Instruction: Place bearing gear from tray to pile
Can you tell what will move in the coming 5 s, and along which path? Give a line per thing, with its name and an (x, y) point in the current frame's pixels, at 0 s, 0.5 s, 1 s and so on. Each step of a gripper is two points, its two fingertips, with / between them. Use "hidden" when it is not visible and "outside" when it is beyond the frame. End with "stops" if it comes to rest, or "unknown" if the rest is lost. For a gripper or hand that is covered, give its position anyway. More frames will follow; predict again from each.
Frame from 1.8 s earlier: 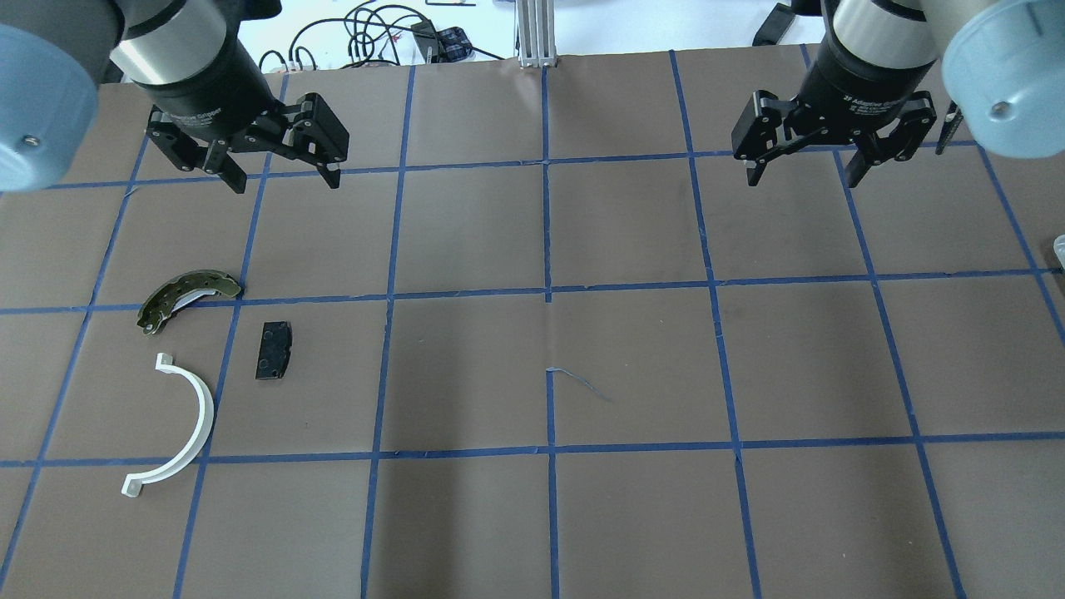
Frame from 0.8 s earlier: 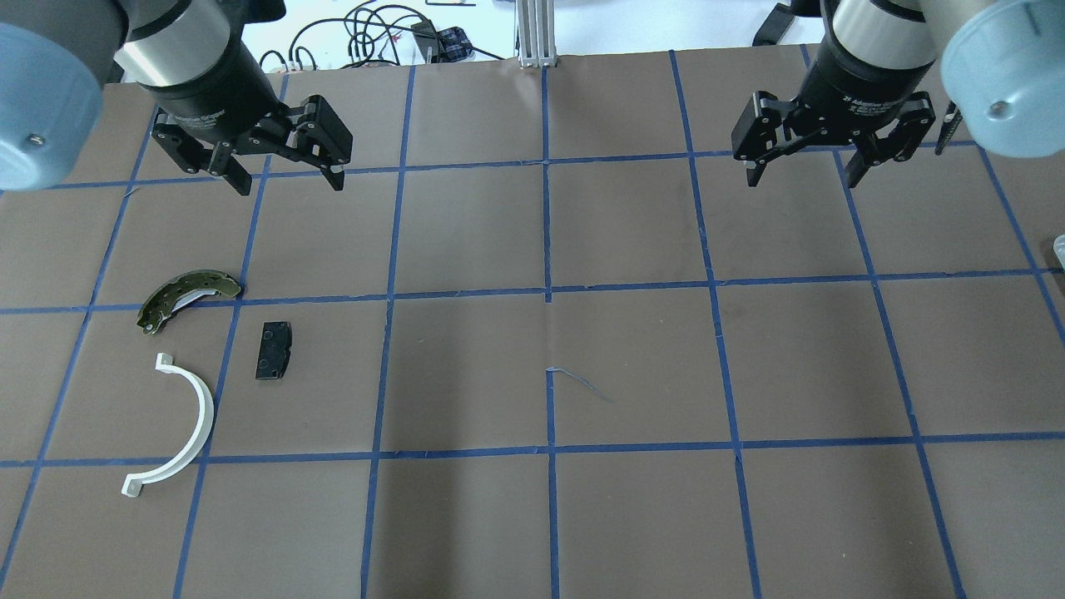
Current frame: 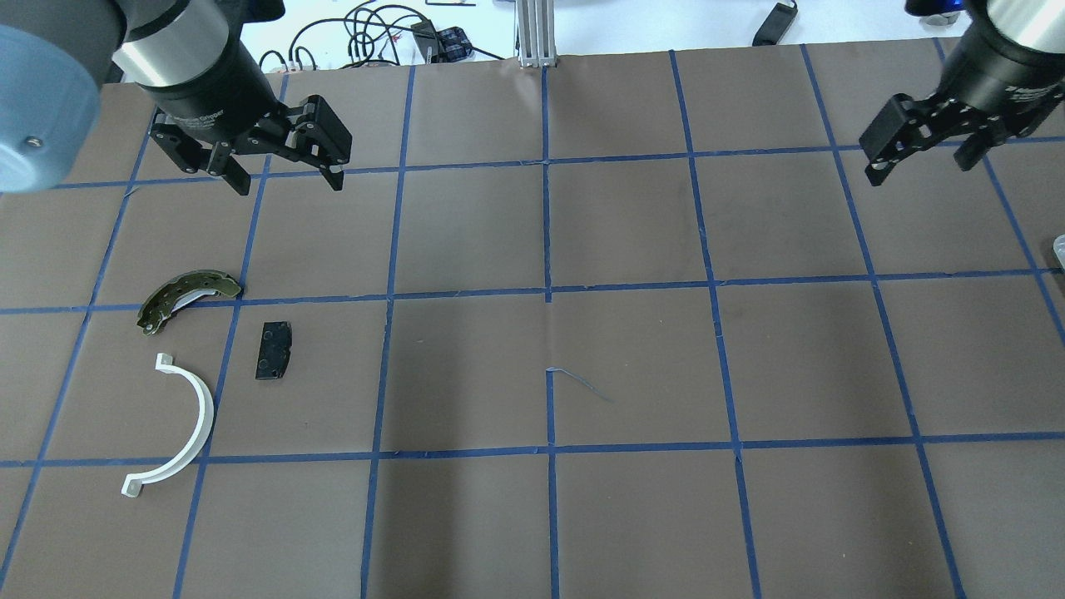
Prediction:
robot's right gripper: (873, 178)/(958, 164) (1039, 203)/outside outside outside outside outside outside outside outside outside (995, 210)/(1012, 208)

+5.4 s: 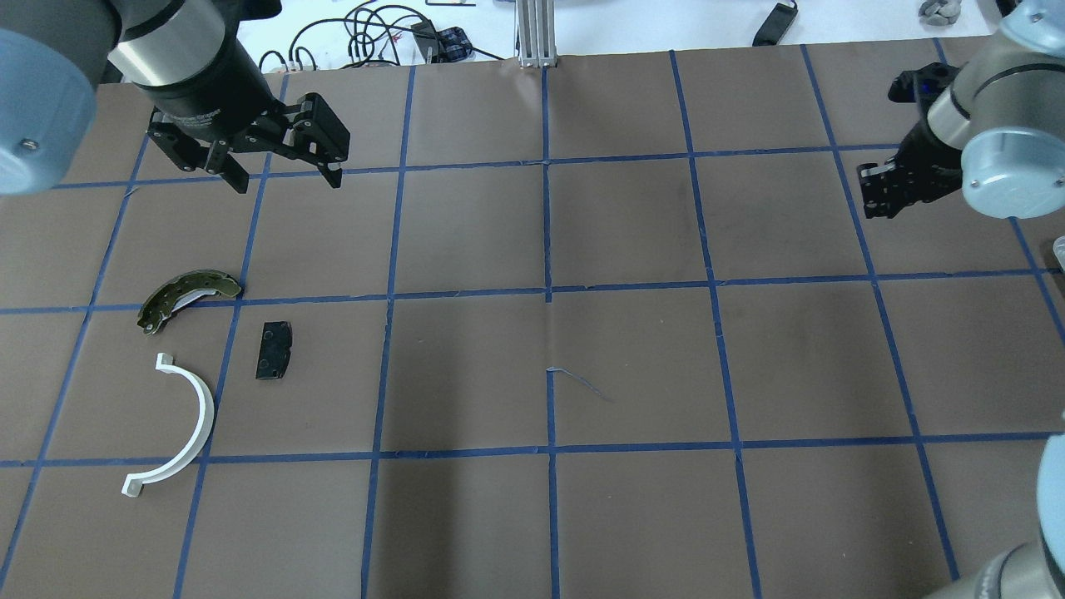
robot's left gripper: (251, 186)/(336, 180) (249, 186)/(334, 180) (249, 186)/(333, 180) (247, 186)/(333, 180) (247, 187)/(333, 181) (249, 186)/(334, 181) (272, 202)/(353, 197) (392, 246)/(463, 246) (461, 290)/(523, 291) (499, 316)/(558, 321) (504, 322)/(560, 327)
robot's right gripper: (868, 211)/(886, 211) (692, 246)/(709, 248) (554, 299)/(569, 303) (517, 324)/(532, 329) (528, 302)/(567, 310) (604, 252)/(664, 251) (720, 234)/(784, 228) (863, 235)/(931, 229) (1016, 267)/outside outside outside

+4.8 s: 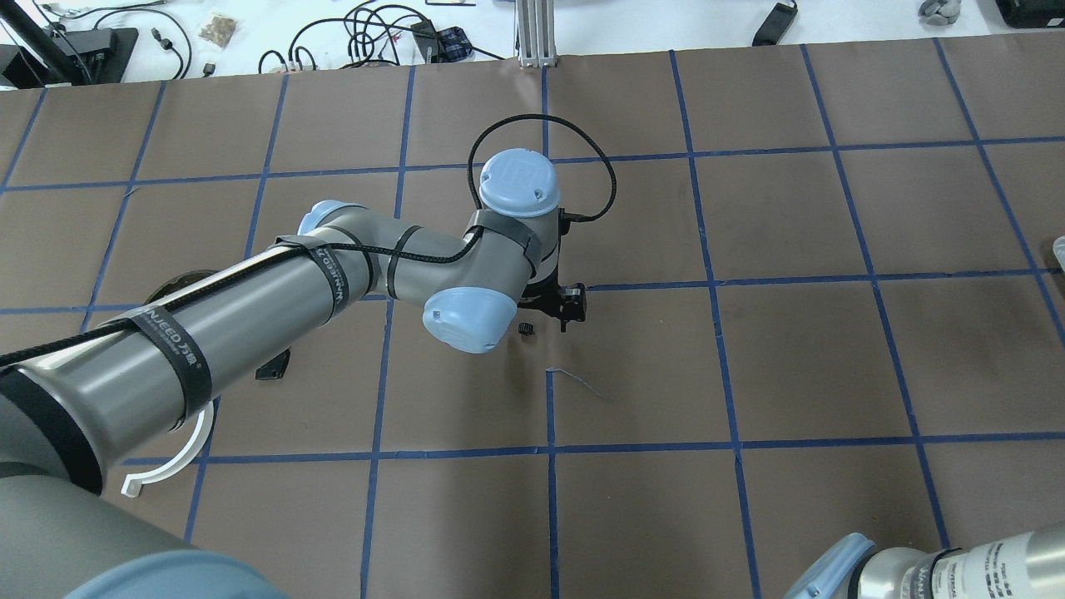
small black bearing gear: (527, 329) (527, 329) (527, 329) (527, 329) (529, 311) (456, 260) (348, 254) (253, 286) (226, 311) (233, 316) (240, 331)
robot's left gripper: (503, 319)/(561, 325) (505, 327)/(559, 332) (508, 330)/(554, 335) (516, 329)/(548, 332) (525, 312)/(540, 313) (458, 257)/(473, 256) (339, 250)/(355, 250) (246, 285)/(261, 284) (224, 313)/(239, 311) (228, 317)/(243, 316) (222, 315)/(259, 313)

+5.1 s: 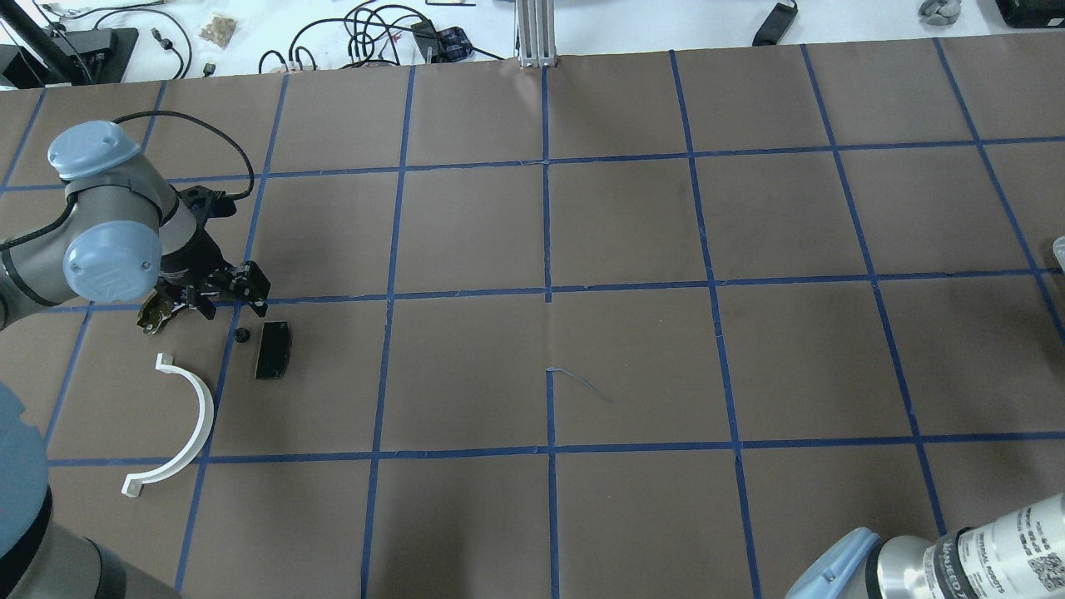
robot's left gripper: (218, 314)/(262, 312) (222, 285)/(279, 284) (256, 224)/(326, 221) (252, 203)/(338, 201) (263, 211)/(351, 212) (263, 210)/(351, 211) (262, 210)/(349, 211) (261, 209)/(349, 210) (276, 198)/(361, 197) (338, 213)/(415, 209) (431, 271)/(499, 273)
robot's right gripper: outside outside outside (900, 243)/(911, 231) (737, 271)/(752, 265) (589, 318)/(605, 316) (502, 337)/(518, 336) (493, 341)/(508, 340) (491, 320)/(540, 319) (566, 290)/(629, 278) (664, 248)/(732, 233)

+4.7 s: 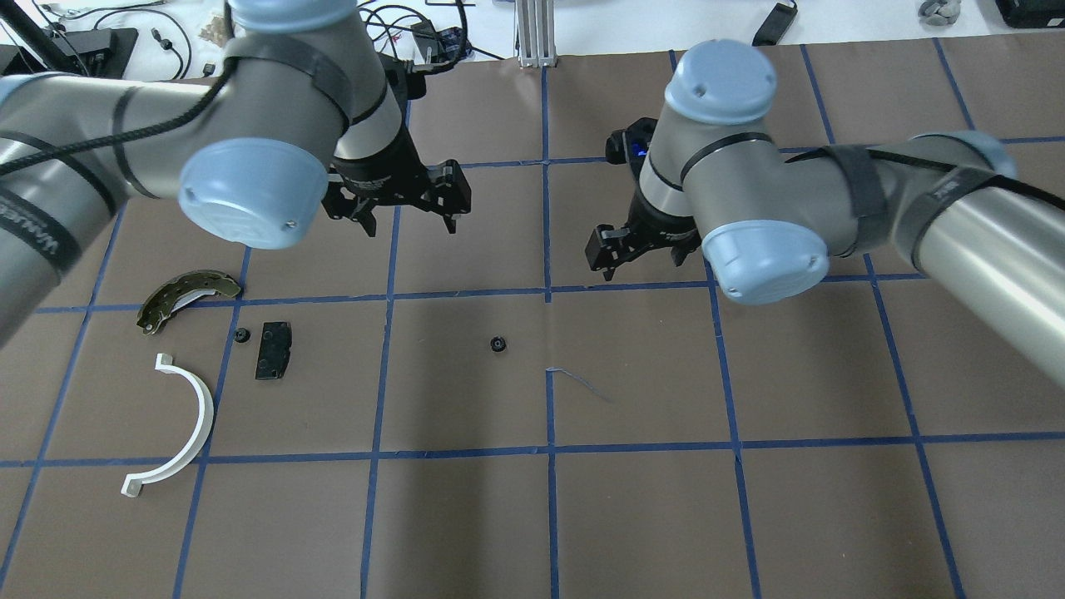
small black bearing gear: (498, 344) (498, 344) (498, 344) (498, 344) (497, 344) (497, 341) (496, 339) (463, 309) (365, 296) (292, 318) (231, 350)
robot's left gripper: (377, 231)/(450, 227) (448, 287)/(514, 289) (457, 338)/(517, 342) (464, 340)/(521, 343) (471, 335)/(521, 339) (487, 336)/(511, 337) (491, 335)/(505, 336) (466, 301)/(480, 302) (362, 284)/(377, 285) (264, 312)/(279, 312) (217, 349)/(232, 348)
robot's right gripper: (608, 274)/(673, 261) (687, 228)/(758, 214) (713, 215)/(793, 202) (740, 226)/(825, 212) (747, 224)/(836, 218) (746, 235)/(835, 231) stops

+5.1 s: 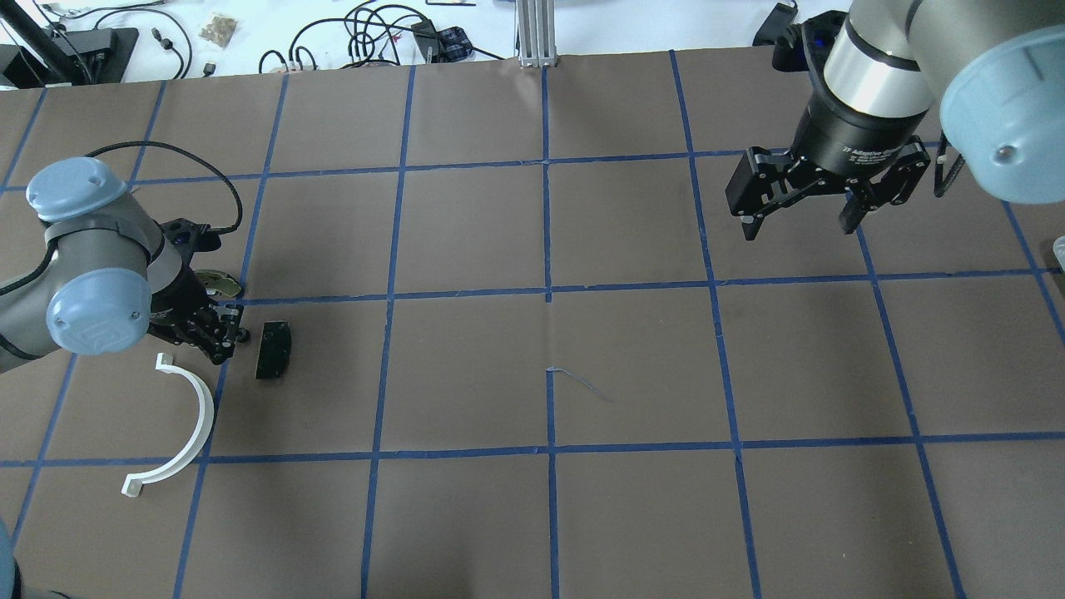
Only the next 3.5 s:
small black bearing gear: (220, 356) (227, 358) (232, 363) (237, 368) stops
robot's left gripper: (217, 351)/(231, 351) (225, 354)/(239, 353) (223, 356)/(246, 354) (200, 339)/(259, 336) (194, 259)/(267, 256) (195, 207)/(284, 204) (266, 205)/(353, 206) (256, 193)/(341, 197)

